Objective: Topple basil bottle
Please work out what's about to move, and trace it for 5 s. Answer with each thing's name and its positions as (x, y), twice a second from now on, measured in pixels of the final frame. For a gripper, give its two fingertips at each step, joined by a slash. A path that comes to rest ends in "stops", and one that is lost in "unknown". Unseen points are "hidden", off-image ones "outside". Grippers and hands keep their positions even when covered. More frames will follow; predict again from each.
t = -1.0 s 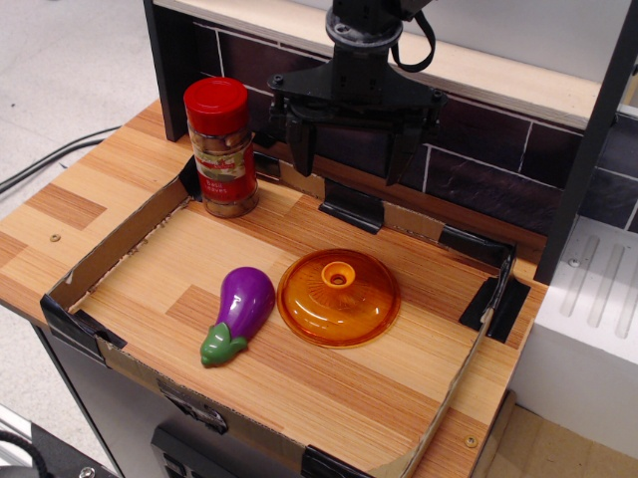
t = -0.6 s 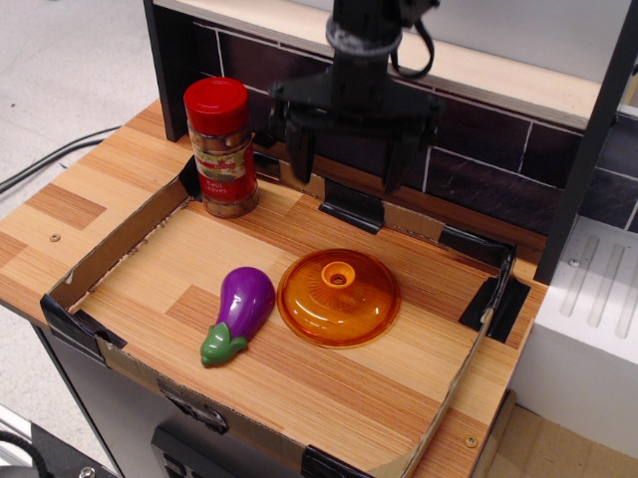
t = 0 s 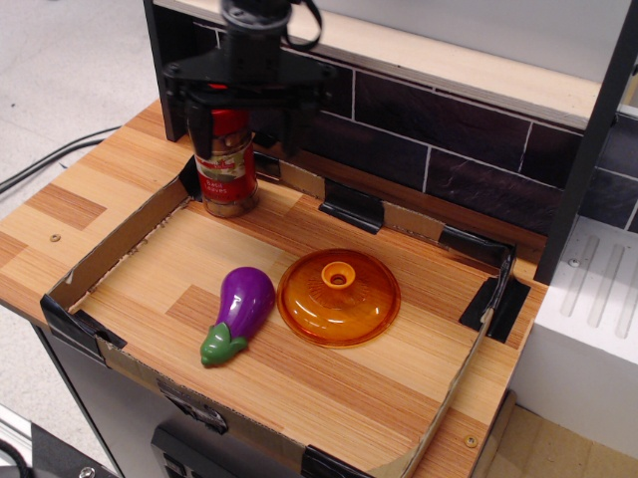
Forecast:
basil bottle with red cap: (223, 149) (223, 149) (224, 149) (224, 148) (220, 152) (189, 158) (169, 178) (156, 202) (163, 226) (189, 236) (197, 233)
black robot gripper: (203, 158)/(291, 156) (180, 142)/(267, 143) (180, 134)/(264, 130) (180, 127)/(262, 118) (178, 121)/(257, 118) (149, 114)/(227, 126) (132, 127)/(210, 145) (122, 147)/(200, 167) (140, 176)/(212, 197) (173, 194)/(240, 206) (177, 181)/(246, 189)

